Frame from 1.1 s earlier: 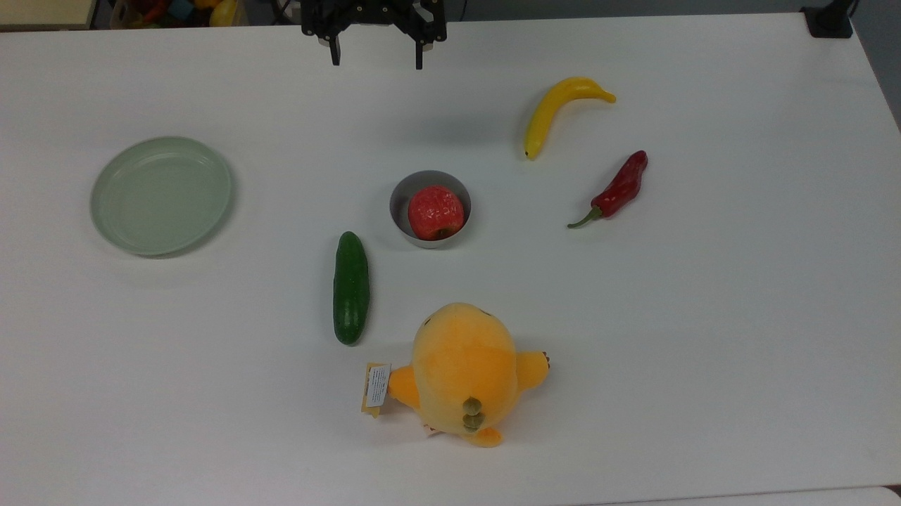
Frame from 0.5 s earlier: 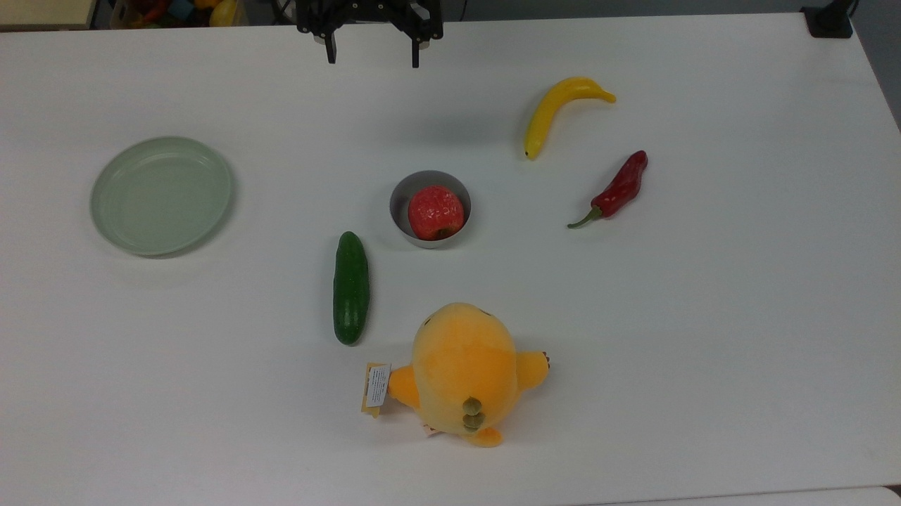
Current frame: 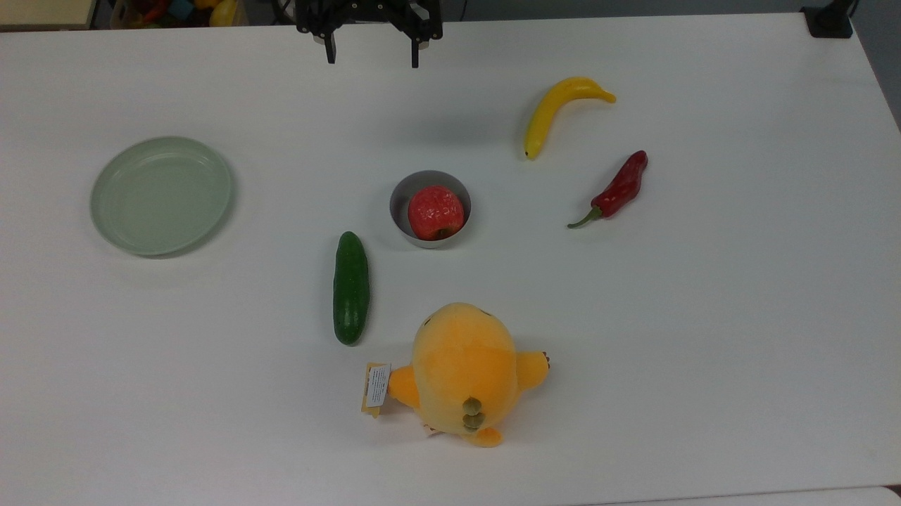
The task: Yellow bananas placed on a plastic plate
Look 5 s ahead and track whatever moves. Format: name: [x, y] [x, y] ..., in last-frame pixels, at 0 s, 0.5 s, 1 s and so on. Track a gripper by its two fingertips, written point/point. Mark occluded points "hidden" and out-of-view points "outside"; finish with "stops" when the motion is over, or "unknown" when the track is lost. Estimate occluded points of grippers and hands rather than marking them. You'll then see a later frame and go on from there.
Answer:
yellow banana: [560, 107] [560, 107] [560, 107] [560, 107] [560, 107] [560, 107] [560, 107] [559, 107] [551, 108] [516, 111] [427, 107]
gripper: [336, 58]/[411, 62] [335, 58]/[411, 62] [377, 67]/[447, 75] [488, 77]/[548, 90] [530, 81]/[586, 93] [531, 98]/[584, 111] [523, 102]/[575, 115] [527, 115]/[554, 122] [531, 117]/[549, 121] [491, 128]/[510, 131] [400, 126]/[421, 130]

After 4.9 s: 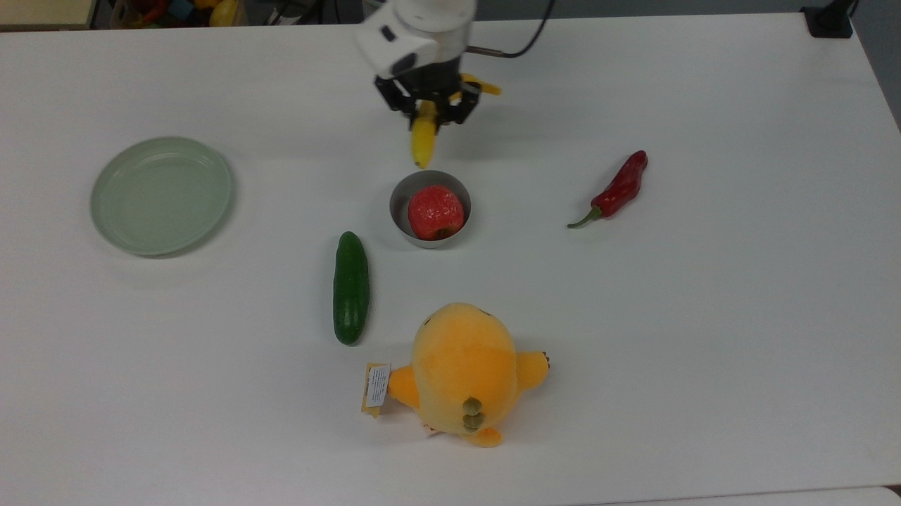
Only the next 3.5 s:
yellow banana: [443, 107] [326, 107] [244, 143] [186, 166] [164, 181] [158, 175] stops
gripper: [413, 126]/[434, 130] [296, 125]/[318, 131] [204, 167]/[225, 176] [151, 169]/[171, 179] [130, 161]/[178, 187] [150, 149]/[203, 176] [242, 76]/[310, 94] [351, 57]/[424, 65]

